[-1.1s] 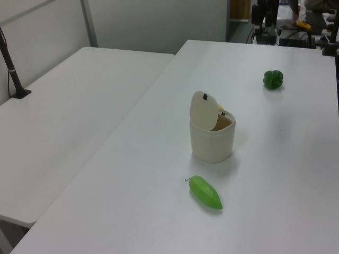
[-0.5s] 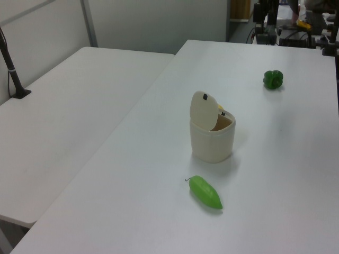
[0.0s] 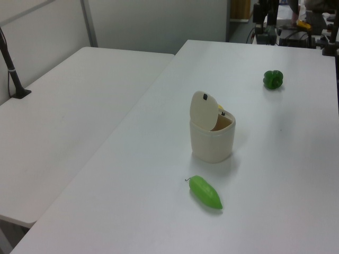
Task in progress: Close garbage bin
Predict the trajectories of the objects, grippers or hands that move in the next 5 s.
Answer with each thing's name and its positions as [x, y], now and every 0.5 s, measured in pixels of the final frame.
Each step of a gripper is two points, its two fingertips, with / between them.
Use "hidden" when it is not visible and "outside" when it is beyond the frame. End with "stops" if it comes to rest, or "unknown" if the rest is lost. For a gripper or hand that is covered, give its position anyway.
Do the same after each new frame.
black robot gripper: [259, 33]/[270, 24] [252, 37]/[261, 29] [243, 43]/[247, 39] [233, 48]/[235, 46] [208, 61]/[210, 61] [194, 74]/[197, 74] [197, 87]/[199, 86] [209, 96]/[211, 95] [222, 101]/[224, 100] [225, 108]/[228, 107] [222, 112]/[225, 110]

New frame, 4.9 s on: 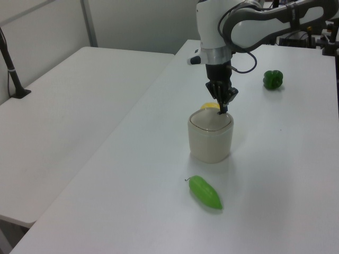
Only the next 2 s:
black robot gripper: [223, 113]/[226, 111] [224, 98]/[226, 97] [234, 58]/[237, 57] [258, 34]/[263, 29] [258, 34]/[268, 26]

